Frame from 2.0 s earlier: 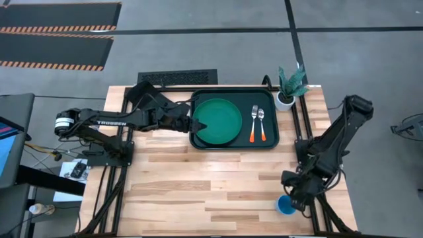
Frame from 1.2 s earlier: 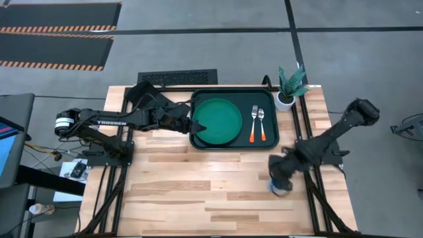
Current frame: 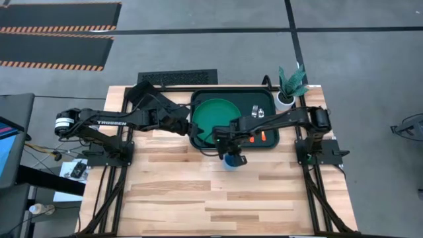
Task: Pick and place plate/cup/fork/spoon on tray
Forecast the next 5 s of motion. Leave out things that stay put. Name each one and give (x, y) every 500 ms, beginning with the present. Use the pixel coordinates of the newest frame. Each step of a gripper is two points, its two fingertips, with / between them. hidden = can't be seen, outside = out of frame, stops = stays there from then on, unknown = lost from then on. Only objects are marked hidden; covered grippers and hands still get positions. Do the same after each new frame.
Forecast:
blue cup: (230, 161) (230, 161) (230, 161) (230, 161) (230, 161) (230, 161) (228, 155) (224, 146) (212, 105) (198, 84) (201, 96)
robot's left gripper: (201, 130)/(203, 131) (198, 134)/(201, 135) (205, 133)/(206, 135) (222, 138)/(224, 142) (227, 146)/(229, 151) (228, 145)/(230, 153) (224, 151)/(226, 157) (225, 153)/(225, 153) (207, 93)/(207, 93) (192, 79)/(192, 79) (196, 91)/(196, 91)
robot's right gripper: (230, 155)/(229, 154) (229, 158)/(227, 152) (244, 143)/(242, 133) (276, 119)/(279, 110) (292, 116)/(295, 108) (294, 116)/(297, 108) (294, 116)/(297, 108) (294, 117)/(297, 108) (298, 114)/(301, 106) stops

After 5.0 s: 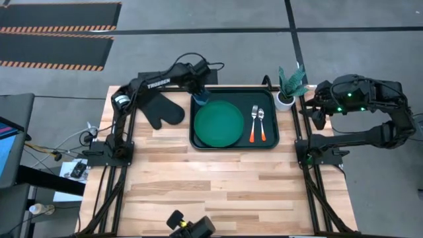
robot's left gripper: (196, 91)/(196, 91) (195, 90)/(195, 90) (196, 89)/(196, 89) (195, 90)/(196, 90) (196, 90)/(196, 90) (196, 90)/(196, 90) (196, 88)/(198, 89) (195, 87)/(198, 89) (198, 86)/(202, 87) (202, 73)/(206, 75) (184, 67)/(188, 73)

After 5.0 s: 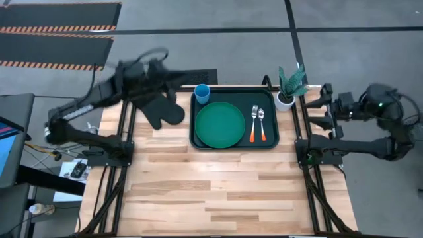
robot's left gripper: (184, 71)/(187, 76) (170, 105)/(171, 110) (162, 112)/(163, 116) (163, 115)/(164, 119) (168, 123)/(169, 126) (168, 122)/(169, 126) (169, 127)/(170, 130) (164, 125)/(165, 128) stops
robot's right gripper: (304, 118)/(301, 106) (282, 131)/(277, 123) (296, 135)/(288, 128) (279, 146)/(273, 137) (266, 143)/(264, 135) (265, 136)/(264, 128) stops

